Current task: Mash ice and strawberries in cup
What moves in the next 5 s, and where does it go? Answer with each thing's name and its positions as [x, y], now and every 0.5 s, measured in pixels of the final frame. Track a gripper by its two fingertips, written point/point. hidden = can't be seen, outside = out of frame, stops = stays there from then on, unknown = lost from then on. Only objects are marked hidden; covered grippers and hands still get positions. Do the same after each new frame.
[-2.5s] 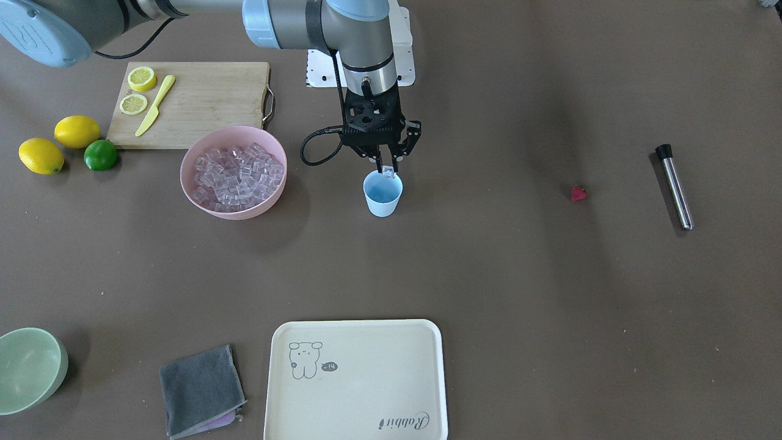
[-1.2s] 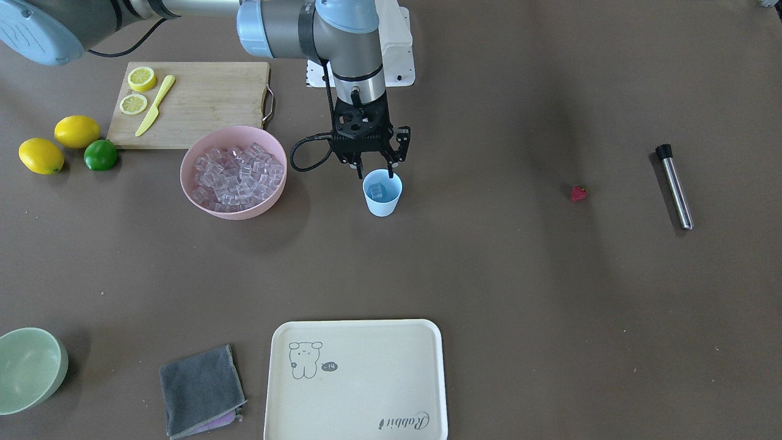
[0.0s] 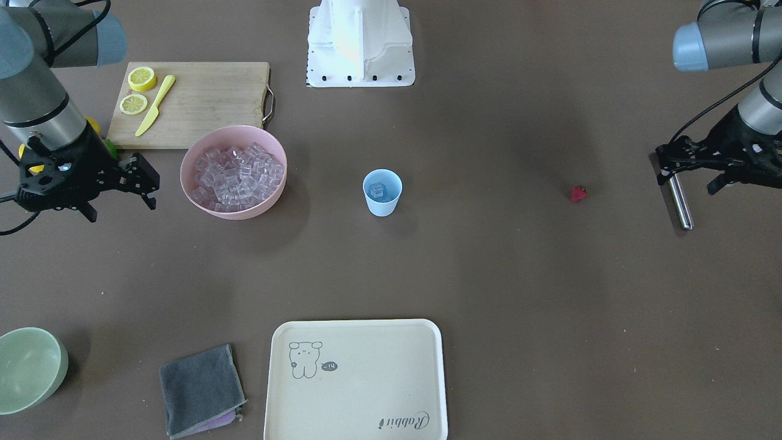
red strawberry: [578, 193] [578, 193] [578, 193] [578, 193] [578, 193] [578, 193] [580, 193] [582, 193] [582, 192] [580, 189] [536, 187]
robot's left gripper: [708, 192]/[661, 183] [632, 202]/[589, 200] [590, 204]/[551, 199] [602, 201]/[563, 194] [594, 202]/[569, 198] [590, 203]/[573, 200] [589, 202]/[570, 199] [588, 201]/[571, 198] [589, 197]/[577, 194] [578, 197]/[565, 194] [525, 204]/[511, 203]
robot's right gripper: [154, 205]/[100, 217] [78, 226]/[20, 241] [37, 230]/outside [30, 228]/outside [20, 227]/outside outside outside outside outside outside outside

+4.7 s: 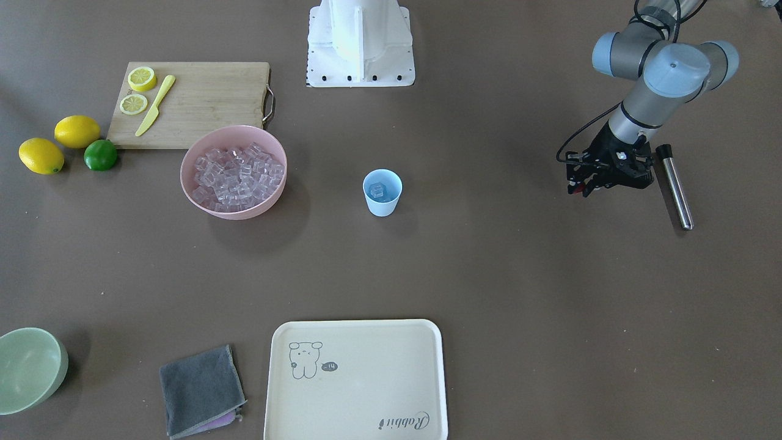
red strawberry: [579, 188] [512, 186] [444, 184] [392, 183] [388, 189] [384, 194] stops
robot's left gripper: [562, 202]/[549, 200] [500, 202]/[485, 200] [428, 190]/[414, 189] [397, 189]/[383, 189] [395, 190]/[381, 190] [414, 189]/[378, 188] [504, 209]/[460, 207] [621, 226]/[577, 221] [706, 234]/[665, 227] [724, 227]/[685, 223] [716, 215]/[678, 213]

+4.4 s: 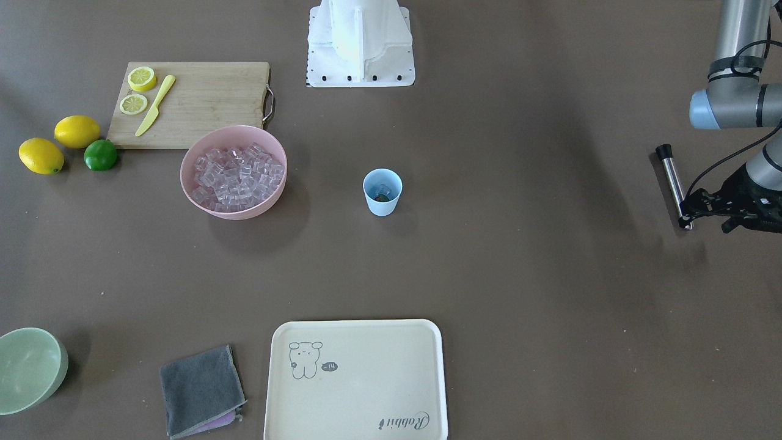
steel muddler with black tip: [674, 187] [674, 187] [674, 187] [674, 187] [669, 186] [634, 198] [595, 213] [535, 208] [441, 175] [391, 166] [392, 183]
robot's left gripper: [724, 228]/[684, 224] [719, 217]/[681, 214] [700, 213]/[662, 210] [690, 215]/[659, 212] [677, 215]/[666, 213] [663, 226]/[651, 223] [625, 257]/[612, 252] [537, 239]/[522, 228] [423, 189]/[408, 173] [386, 172]/[374, 157] [394, 195]/[382, 181]

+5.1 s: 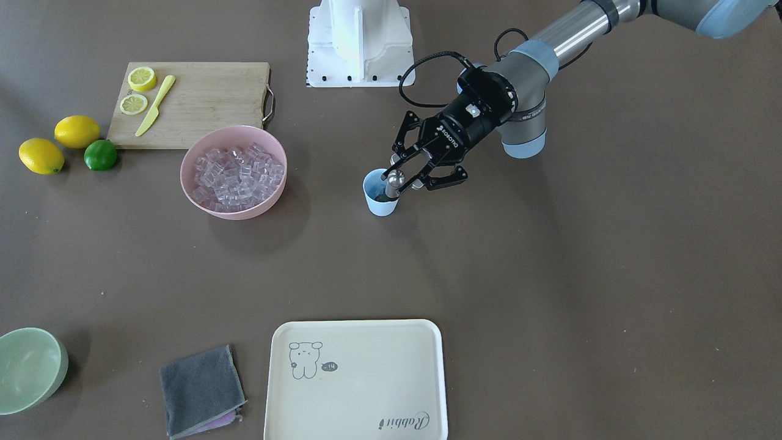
steel muddler with black tip: [392, 186] [383, 174] [375, 164] [378, 172] [380, 180] [381, 185] [380, 183] [379, 181] [467, 181] [572, 181] [677, 181]
robot's left gripper: [393, 197]/[381, 184] [388, 191]/[376, 178] [374, 174]/[363, 161] [376, 182]/[366, 169] [381, 193]/[371, 180] [381, 193]/[370, 180] [382, 193]/[371, 181] [376, 188]/[365, 175] [400, 209]/[387, 195] [541, 248]/[527, 239] [700, 221]/[689, 218]

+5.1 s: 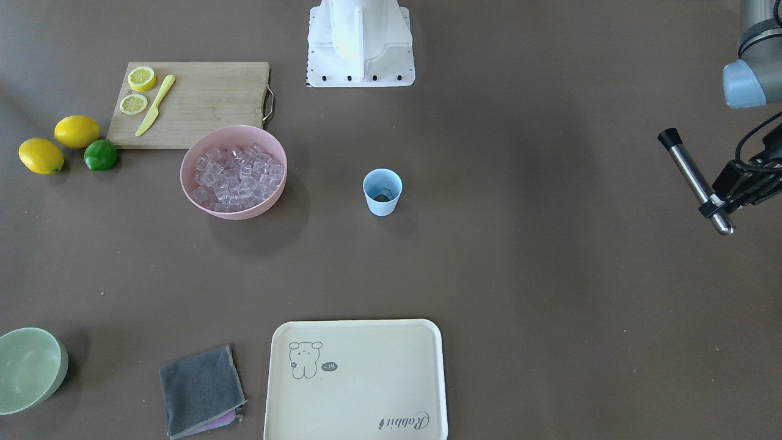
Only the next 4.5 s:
steel muddler with black tip: [696, 181] [709, 179] [721, 178] [734, 176] [724, 182] [717, 187] stops
robot's left gripper: [711, 218]/[701, 217] [735, 205]/[726, 205] [749, 204]/[738, 203] [746, 206]/[735, 205] [746, 215]/[716, 211] [758, 212]/[718, 206] outside outside outside outside

